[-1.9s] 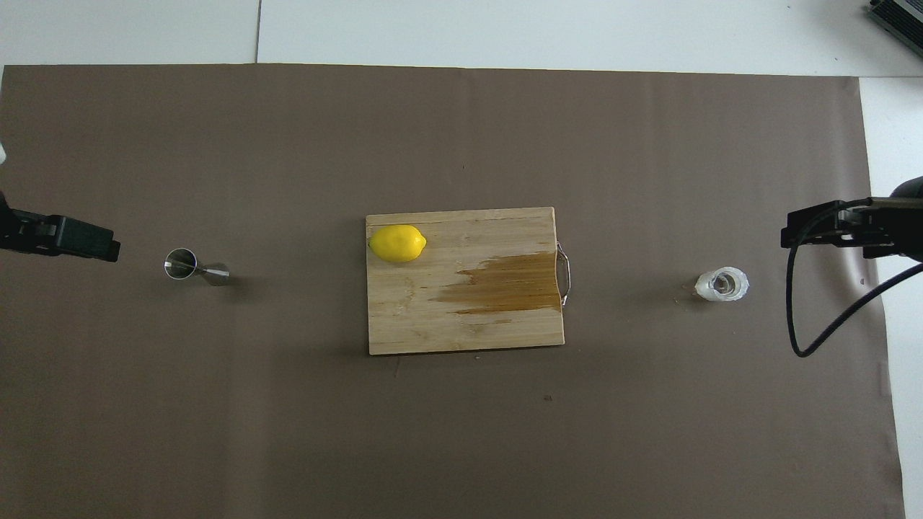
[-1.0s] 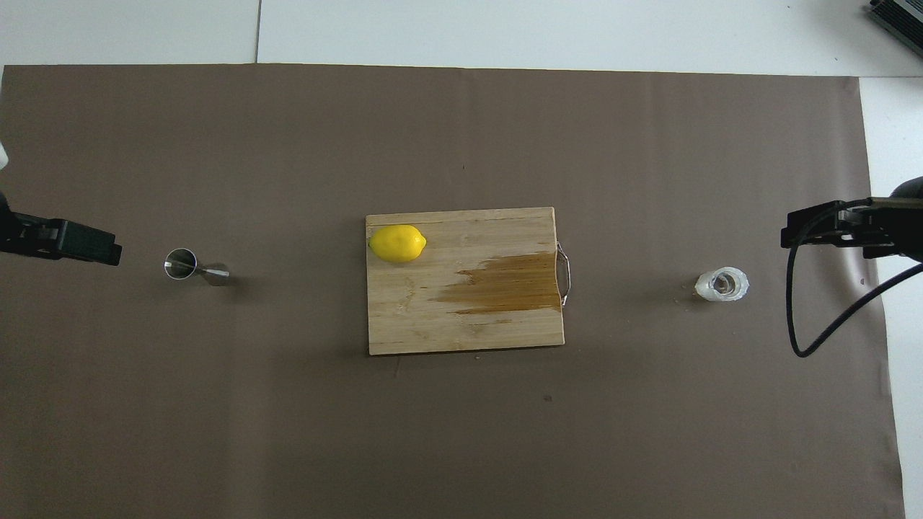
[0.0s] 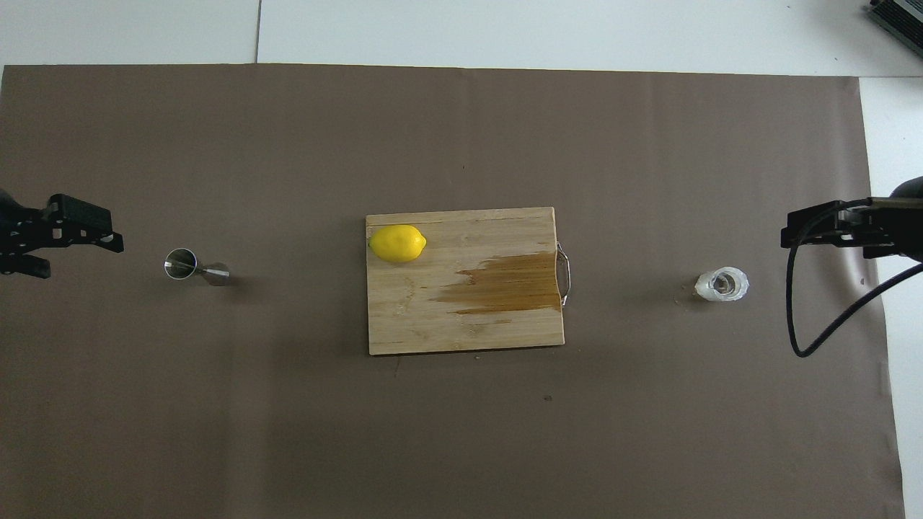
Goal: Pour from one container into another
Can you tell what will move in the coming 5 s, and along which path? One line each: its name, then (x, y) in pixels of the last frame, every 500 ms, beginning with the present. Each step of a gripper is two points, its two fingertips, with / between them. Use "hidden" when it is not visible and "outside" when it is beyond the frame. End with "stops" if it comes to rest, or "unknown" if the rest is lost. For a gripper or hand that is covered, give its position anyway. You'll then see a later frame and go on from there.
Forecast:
robot's left gripper: (111, 249)/(44, 276) (119, 257)/(76, 311) (110, 246)/(107, 312) (123, 256)/(144, 308) (148, 256)/(177, 301) (154, 250)/(188, 291) (163, 245)/(198, 284) (162, 240)/(198, 279) (165, 240)/(198, 276) (181, 246)/(199, 267) (183, 233)/(202, 255)

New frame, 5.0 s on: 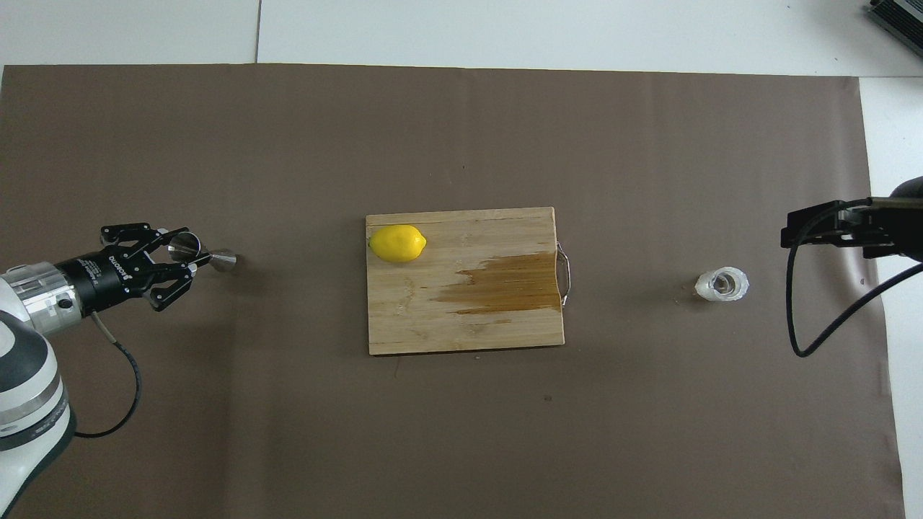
steel jigger: (200, 252) (272, 234) (355, 226) (449, 248) (489, 270) (515, 277) stops
robot's left gripper: (182, 236)/(201, 258) (235, 192)/(253, 219) (349, 195)/(368, 223) (454, 234)/(476, 259) (503, 251)/(524, 274) (512, 264)/(533, 286) (502, 254)/(541, 296) (477, 207)/(517, 256) (430, 153)/(456, 214) (361, 118)/(358, 185) (298, 168)/(256, 212)

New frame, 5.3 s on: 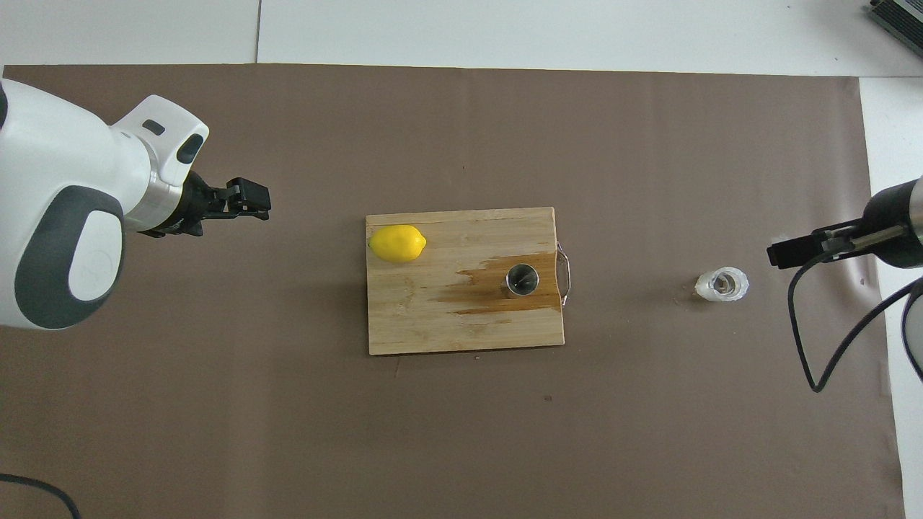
clear shot glass: (721, 284) (721, 284) (721, 284) (721, 284) (721, 284) (721, 284) (722, 284) (727, 285) (726, 275) (703, 263) (686, 261)
robot's left gripper: (265, 206)/(206, 226) (210, 232)/(143, 232) (185, 225)/(111, 225) (129, 231)/(48, 235) (119, 235)/(40, 240) (119, 239)/(40, 244) (119, 239)/(40, 244) (123, 241)/(44, 246) (124, 249)/(45, 254) stops
robot's right gripper: (850, 240)/(777, 254) (818, 227)/(772, 274) (792, 219)/(784, 279) (752, 240)/(760, 295) (731, 256)/(740, 308) (723, 260)/(732, 310) (715, 264)/(722, 309) (720, 273)/(724, 299) (719, 258)/(721, 286) (690, 251)/(689, 280) (652, 246)/(649, 277)

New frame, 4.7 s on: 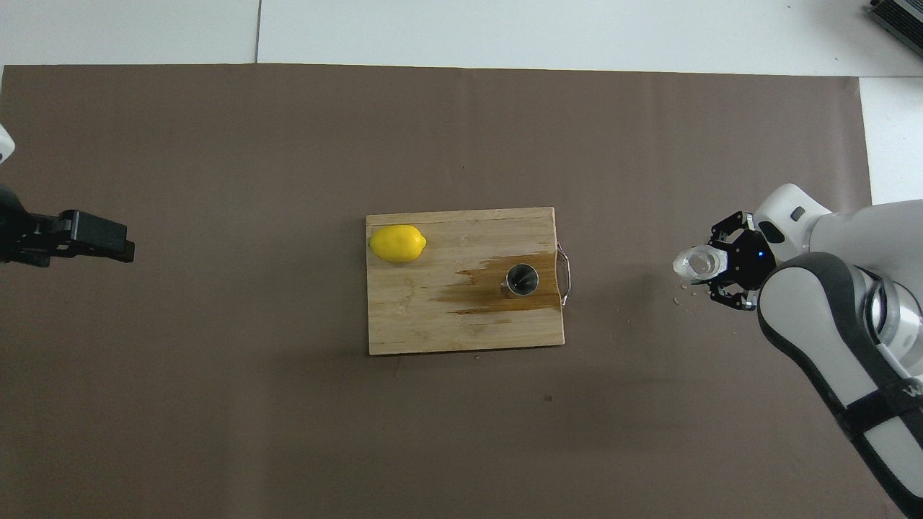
clear shot glass: (699, 262) (678, 260) hidden hidden hidden hidden (568, 267) (563, 264) stops
robot's right gripper: (680, 251)/(678, 281) (641, 251)/(636, 282) (603, 253)/(599, 285) (575, 246)/(574, 278) (571, 247)/(573, 278) (563, 252)/(568, 283) (561, 250)/(569, 280) (562, 246)/(573, 275) stops

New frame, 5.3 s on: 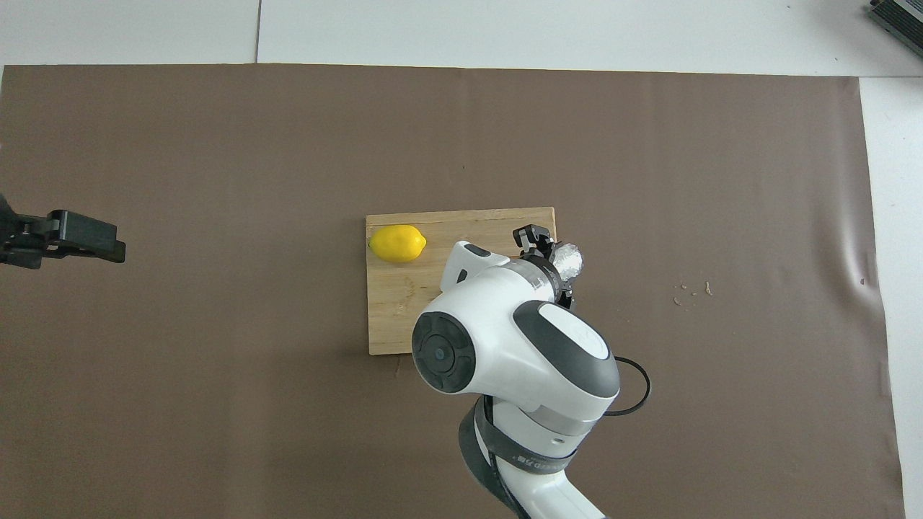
clear shot glass: (564, 262) (587, 259) (620, 254) (660, 263) (679, 281) stops
robot's right gripper: (561, 247)/(570, 277) (592, 244)/(596, 275) (638, 241)/(641, 269) (664, 264)/(667, 290) (678, 272)/(681, 299) (687, 247)/(693, 298) (709, 203)/(701, 261) (754, 157)/(714, 211) (812, 165)/(743, 192) (875, 206)/(791, 205) (863, 224)/(781, 222)

